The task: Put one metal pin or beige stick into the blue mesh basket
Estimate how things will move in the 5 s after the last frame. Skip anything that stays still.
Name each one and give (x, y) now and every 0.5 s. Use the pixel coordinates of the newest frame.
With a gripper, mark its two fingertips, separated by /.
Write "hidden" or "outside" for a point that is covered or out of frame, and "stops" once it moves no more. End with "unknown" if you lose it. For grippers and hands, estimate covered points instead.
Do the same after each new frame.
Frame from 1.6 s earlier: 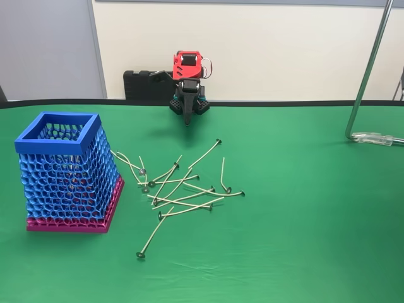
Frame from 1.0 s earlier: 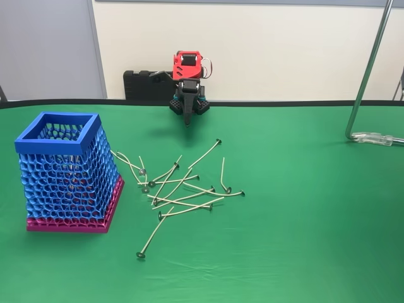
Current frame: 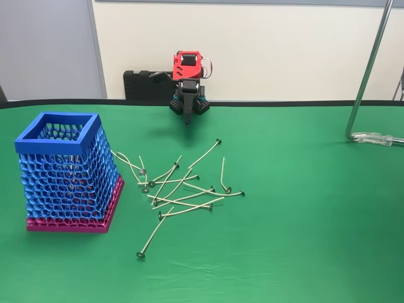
gripper: (187, 127)/(187, 127) (187, 125)/(187, 125) (187, 118)/(187, 118) (183, 128)/(183, 128) (179, 140)/(179, 140) (176, 150)/(176, 150) (179, 156)/(176, 157) (179, 160)/(172, 163) (179, 163)/(173, 165) (180, 164)/(174, 167) (180, 164)/(179, 164)

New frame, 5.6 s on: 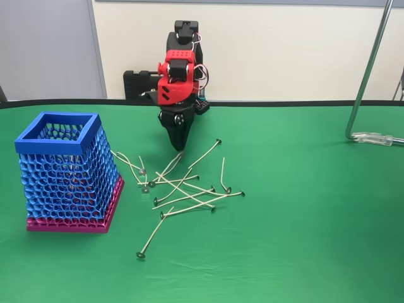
beige wick with metal base: (169, 167) (160, 120) (136, 66) (108, 37) (87, 48) (74, 70) (61, 93) (59, 95) hidden hidden hidden
gripper: (180, 153)/(180, 153) (167, 114)/(167, 114) (137, 76)/(137, 75) (105, 56)/(105, 56) (74, 56)/(74, 56) (54, 78)/(54, 78) (37, 94)/(38, 94) (41, 100)/(41, 99) (40, 100)/(41, 92) (46, 95)/(46, 89) (105, 64)/(105, 64)

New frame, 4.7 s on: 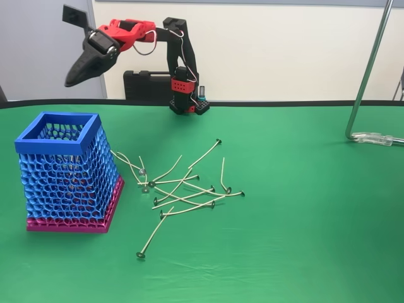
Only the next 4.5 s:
gripper: (66, 80)/(66, 80) (129, 60)/(129, 60) (167, 82)/(167, 82) (178, 106)/(178, 106) (177, 123)/(177, 123) (178, 126)/(178, 126) stops

